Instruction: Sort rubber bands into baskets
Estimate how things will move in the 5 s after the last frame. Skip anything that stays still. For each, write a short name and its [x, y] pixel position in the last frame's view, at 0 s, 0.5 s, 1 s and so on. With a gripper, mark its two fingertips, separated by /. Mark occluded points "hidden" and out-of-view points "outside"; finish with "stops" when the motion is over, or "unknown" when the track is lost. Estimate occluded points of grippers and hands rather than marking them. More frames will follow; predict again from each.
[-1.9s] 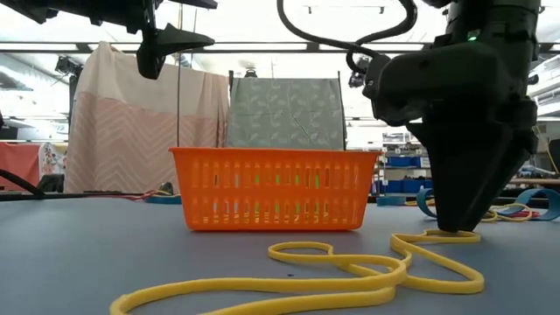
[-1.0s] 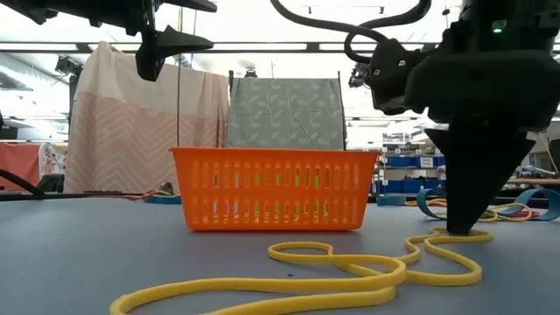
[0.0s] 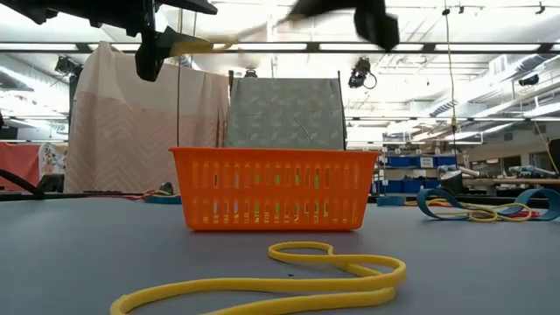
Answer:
yellow rubber band: [229, 38] [270, 148] [271, 152] [272, 173] [273, 210] [274, 210] [278, 211] [282, 212] [291, 213] stops
yellow rubber band: [268, 283] [268, 283] [268, 283] [268, 283] [268, 283] [268, 283] [269, 283] [270, 283] [378, 94] [292, 121] [292, 182]
orange plastic basket: [276, 188] [276, 188] [276, 188] [276, 188] [276, 188] [277, 188] [281, 189] [285, 190] [299, 187] stops
robot's left gripper: [214, 45]/[218, 12] [214, 45]/[218, 12] [213, 47]/[218, 15] [213, 49]/[217, 17] [216, 40]/outside [161, 79]/[133, 47] [146, 75]/[129, 31] [145, 83]/[127, 42] [178, 59]/[170, 15] [200, 36]/outside [203, 37]/outside
robot's right gripper: [292, 22]/[292, 22] [305, 126]/[305, 127] [283, 93]/[283, 93] [284, 85]/[292, 95] outside/[326, 59] [418, 63]/[368, 136] [315, 198]/[304, 208] outside/[354, 300] outside [296, 45]/[296, 45] [299, 113]/[305, 125]

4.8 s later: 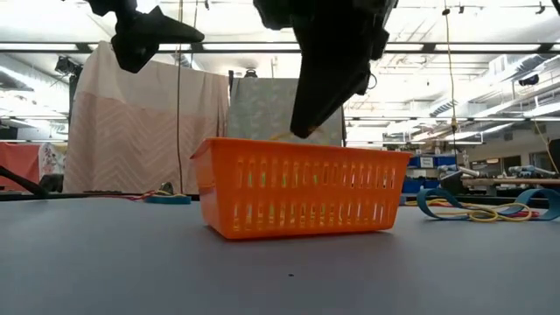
yellow rubber band: [291, 213] [295, 213] [299, 213] [302, 213] stops
yellow rubber band: [291, 177] [295, 190] [300, 202] [304, 210] [306, 210] stops
orange plastic basket: [299, 187] [304, 188] [309, 188] [314, 188] [318, 188] [322, 188] stops
yellow rubber band: [479, 211] [479, 211] [479, 211] [479, 211] [479, 211] [479, 211] [479, 211] [479, 211] [446, 188] [385, 109] [336, 90]
robot's left gripper: [203, 36]/outside [183, 52]/[178, 10] [169, 165]/[169, 164] [226, 197]/[226, 197] [232, 195]/[232, 195] [193, 147]/[193, 147] [193, 47]/[193, 47] [193, 51]/[193, 50] [194, 50]/[194, 50] [202, 40]/[202, 39] [209, 30]/[209, 29]
robot's right gripper: [301, 129]/[304, 132] [391, 99]/[386, 109] [441, 163]/[442, 163] [427, 166]/[427, 167] [405, 169]/[405, 170] [448, 149]/[449, 149] [416, 197]/[429, 200] [416, 213]/[441, 215] [428, 207]/[429, 207] [301, 1]/[301, 2] [309, 40]/[309, 40]

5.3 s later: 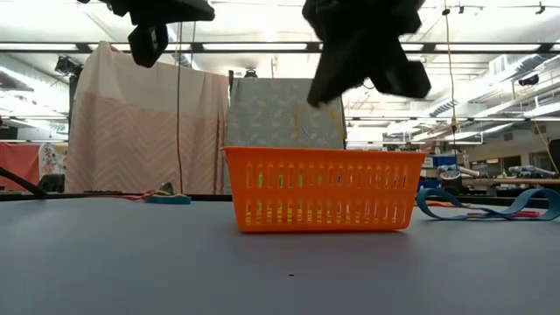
yellow rubber band: [319, 156] [348, 164] [307, 146] [313, 177] [317, 208] stops
robot's left gripper: [214, 14]/[214, 14] [212, 1]/[212, 0] [213, 3]/[213, 2] outside outside outside outside outside outside outside outside
robot's right gripper: [316, 103]/[316, 103] [354, 121]/[354, 121] [302, 62]/[304, 64] [295, 88]/[316, 116] [328, 54]/[346, 77] [335, 75]/[352, 94] [334, 74]/[353, 95] [331, 77]/[350, 96] stops

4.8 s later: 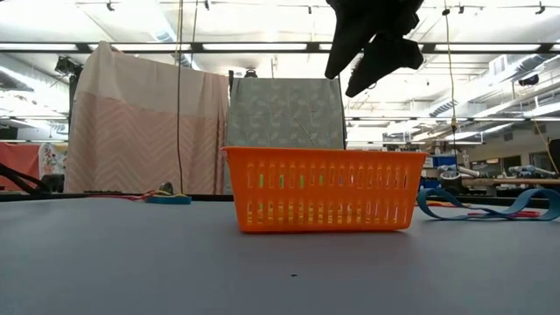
robot's left gripper: outside outside outside outside outside outside outside outside outside outside [314, 17]/[314, 17]
robot's right gripper: [330, 78]/[350, 96] [330, 79]/[350, 96] [330, 77]/[350, 95] [331, 87]/[351, 102] [340, 105]/[360, 119] [339, 104]/[358, 118] [334, 102]/[354, 116] [334, 101]/[354, 116] [319, 72]/[338, 95] outside/[337, 24] outside

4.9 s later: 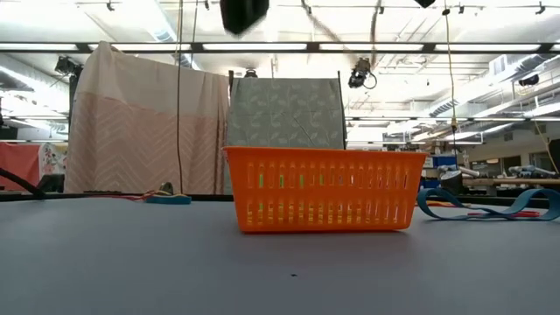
yellow rubber band: [429, 203] [429, 203] [429, 203] [429, 203] [429, 203] [429, 203] [429, 203] [422, 194] [377, 147] [309, 96] [301, 131]
robot's left gripper: outside [320, 144]/[321, 144] [281, 138]/[288, 116] [218, 60]/[224, 39] [219, 90]/[225, 66] [251, 92]/[259, 72] [257, 80]/[260, 61] [247, 85]/[250, 68] stops
robot's right gripper: outside outside/[358, 4] outside/[368, 21] [422, 149]/[445, 150] [405, 183]/[425, 186] [413, 199]/[428, 200] [411, 207]/[423, 209] [410, 185]/[411, 185] [362, 110]/[362, 110] outside [325, 85]/[325, 85]

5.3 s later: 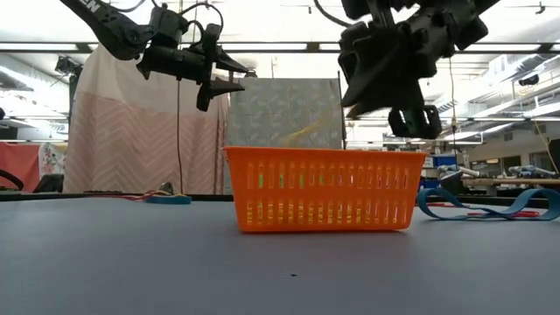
yellow rubber band: [304, 159] [313, 204] [313, 207] stops
yellow rubber band: [165, 195] [165, 195] [165, 195] [165, 195] [165, 195] [173, 191] [199, 160] [234, 127] [267, 131] [300, 136] [322, 138]
robot's left gripper: [246, 86]/[250, 71] [231, 112]/[237, 101] [179, 191]/[188, 189] [190, 187]/[199, 187] [182, 201]/[192, 201] [198, 195]/[199, 195] [217, 124]/[217, 124] [251, 75]/[251, 75] [302, 19]/[302, 19] [334, 32]/[334, 31] [337, 89]/[338, 85]
robot's right gripper: [344, 104]/[348, 114] [318, 48]/[327, 96] [303, 87]/[313, 116] [302, 87]/[313, 115] [301, 92]/[313, 118] [301, 93]/[314, 119] [301, 95]/[314, 120] [302, 101]/[315, 123] [316, 86]/[325, 102] [328, 47]/[334, 69] [340, 27]/[346, 56]

